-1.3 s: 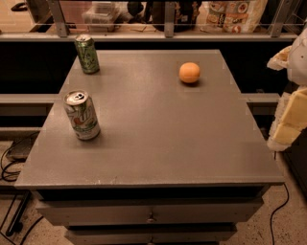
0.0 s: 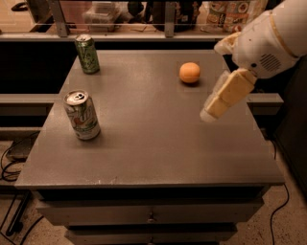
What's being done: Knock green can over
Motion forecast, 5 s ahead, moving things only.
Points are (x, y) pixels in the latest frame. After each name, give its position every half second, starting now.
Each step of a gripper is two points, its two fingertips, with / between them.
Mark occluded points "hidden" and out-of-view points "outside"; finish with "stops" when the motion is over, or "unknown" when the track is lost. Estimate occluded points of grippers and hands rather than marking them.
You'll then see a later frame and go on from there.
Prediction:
robot gripper: (206, 117)/(217, 48) (166, 98)/(184, 40) (138, 84)/(161, 36) (120, 75)/(146, 33) (112, 69)/(140, 33) (105, 70)/(132, 37) (95, 68)/(121, 40) (87, 68)/(112, 40) (80, 70)/(102, 42) (75, 69)/(96, 42) (68, 67)/(89, 42)

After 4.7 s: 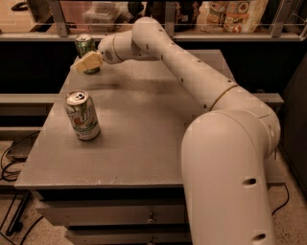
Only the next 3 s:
green can: (87, 54) (88, 54) (88, 53) (102, 49) (117, 51) (122, 66) (119, 80)
robot gripper: (73, 69)/(94, 42) (70, 63)/(88, 42) (75, 53)/(82, 44) (90, 52)/(96, 42) (106, 56)/(112, 46) (113, 74)/(117, 62) (114, 88)/(117, 75)

